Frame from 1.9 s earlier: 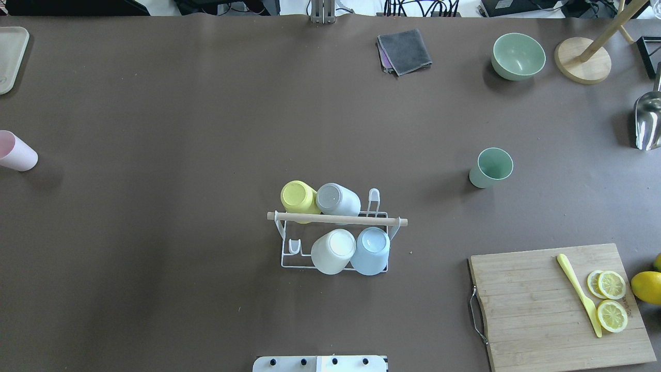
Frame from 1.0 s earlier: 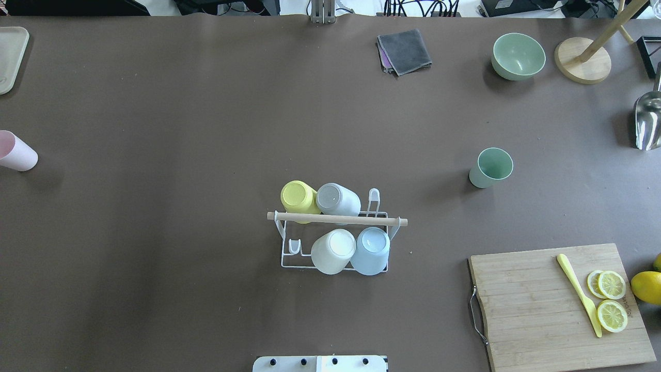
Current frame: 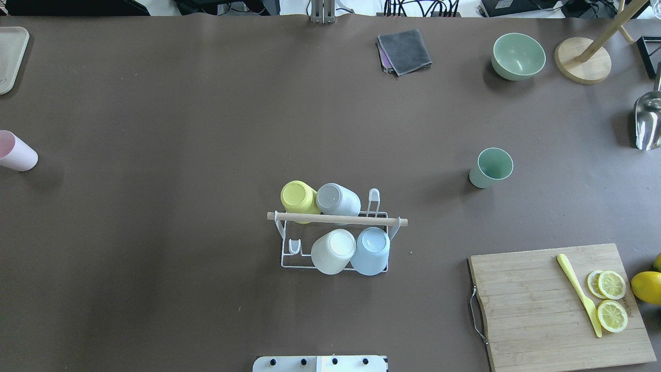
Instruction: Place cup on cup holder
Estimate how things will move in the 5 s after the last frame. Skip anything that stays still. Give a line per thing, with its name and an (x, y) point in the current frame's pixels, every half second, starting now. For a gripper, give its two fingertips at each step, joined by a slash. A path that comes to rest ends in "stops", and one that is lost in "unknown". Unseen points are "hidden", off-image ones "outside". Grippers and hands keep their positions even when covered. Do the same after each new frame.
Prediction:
robot's left gripper: outside outside outside outside outside/(3, 153) outside/(1, 145) (6, 117)/(5, 152) (21, 121)/(10, 155) (25, 124)/(11, 157) (28, 128)/(15, 161) (20, 136)/(8, 169)
robot's right gripper: outside outside outside outside outside outside (619, 145)/(658, 133) (546, 165)/(584, 145) (528, 177)/(562, 150) (498, 155)/(528, 128) (475, 145)/(502, 121)

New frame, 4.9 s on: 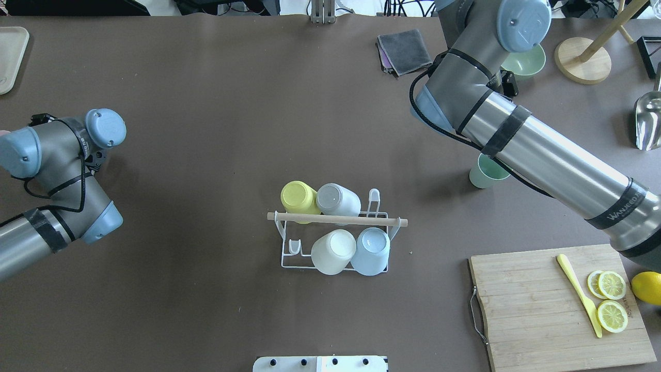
pink cup: (14, 151) hidden hidden hidden hidden hidden hidden hidden (8, 133) (16, 121) (31, 110)
mint green cup: (492, 167) hidden hidden hidden hidden hidden (495, 167) (497, 167) (509, 161) (497, 140) (479, 116)
robot's left gripper: (22, 135)/(9, 168) (13, 141)/outside (5, 146)/outside (1, 148)/outside outside outside outside outside outside (9, 109)/(7, 138) (18, 92)/(16, 125)
robot's right gripper: (477, 145)/(505, 120) (473, 159)/(499, 135) (468, 161)/(495, 138) (467, 169)/(493, 146) (474, 176)/(498, 152) (484, 182)/(507, 159) (483, 188)/(504, 165) (488, 189)/(503, 171) (497, 182)/(511, 162) (493, 166)/(507, 146) (468, 129)/(481, 112)

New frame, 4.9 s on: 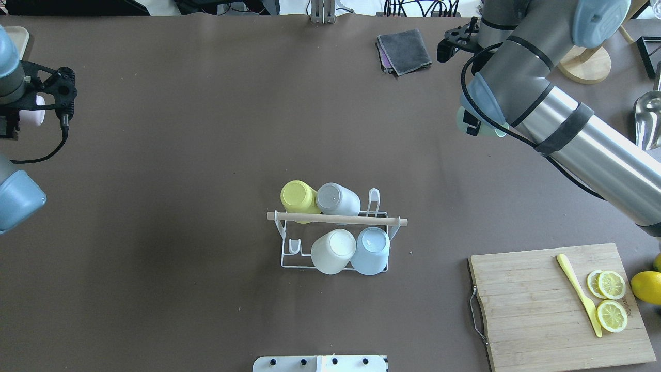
pink cup: (26, 111) (59, 108) (92, 111) (117, 128) (149, 150) (194, 194) (241, 240) (258, 247) (276, 254) (289, 259) (293, 258)
mint green cup: (481, 119) (470, 99) (455, 83) (447, 70) (442, 64) (414, 89) (383, 118) (379, 132) (374, 146) (371, 158) (371, 167)
robot's left gripper: (15, 94)/(13, 127) (68, 95)/(66, 127) (96, 101)/(99, 132) (123, 118)/(126, 148) (173, 145)/(173, 177) (224, 199)/(217, 239) (263, 219)/(256, 266) (294, 227)/(289, 271) (303, 234)/(299, 274) (309, 240)/(305, 279) (313, 240)/(309, 277)
robot's right gripper: (471, 135)/(484, 118) (454, 111)/(466, 97) (438, 95)/(450, 81) (433, 82)/(445, 68) (426, 78)/(437, 60) (384, 99)/(397, 78) (365, 128)/(378, 105) (361, 153)/(373, 126) (358, 167)/(370, 137) (354, 177)/(366, 145) (355, 183)/(366, 150)

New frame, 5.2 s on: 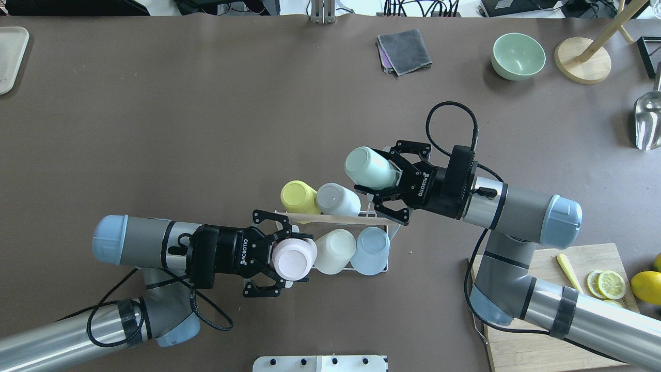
mint green cup: (372, 169) (376, 180) (376, 184) (376, 184) (374, 199) stops
robot's left gripper: (314, 239)/(310, 277) (314, 236)/(311, 272) (314, 235)/(310, 272) (310, 229)/(306, 278) (310, 229)/(306, 278) (315, 212)/(311, 262) (297, 169)/(298, 218) (252, 144)/(257, 187) (173, 145)/(185, 181) (54, 127)/(80, 156) outside
robot's right gripper: (354, 185)/(366, 153) (358, 194)/(370, 162) (358, 200)/(369, 168) (360, 200)/(373, 165) (364, 200)/(380, 157) (403, 176)/(412, 134) (471, 156)/(476, 120) (528, 132)/(540, 109) (571, 114)/(593, 99) (608, 109)/(641, 102) outside

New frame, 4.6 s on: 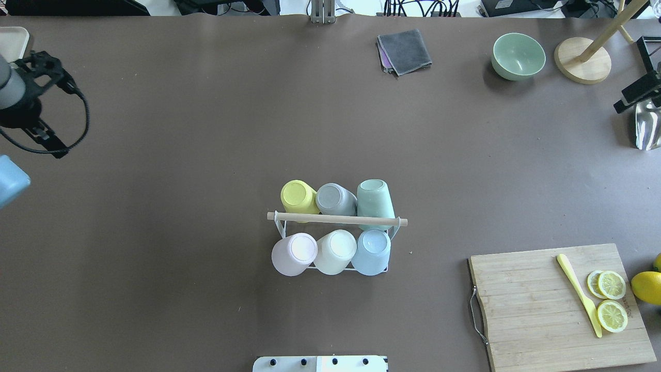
robot's left gripper: (20, 125)/(50, 152) outside outside outside outside outside outside stops
robot's right gripper: (625, 111)/(660, 106) outside outside outside outside outside outside outside stops

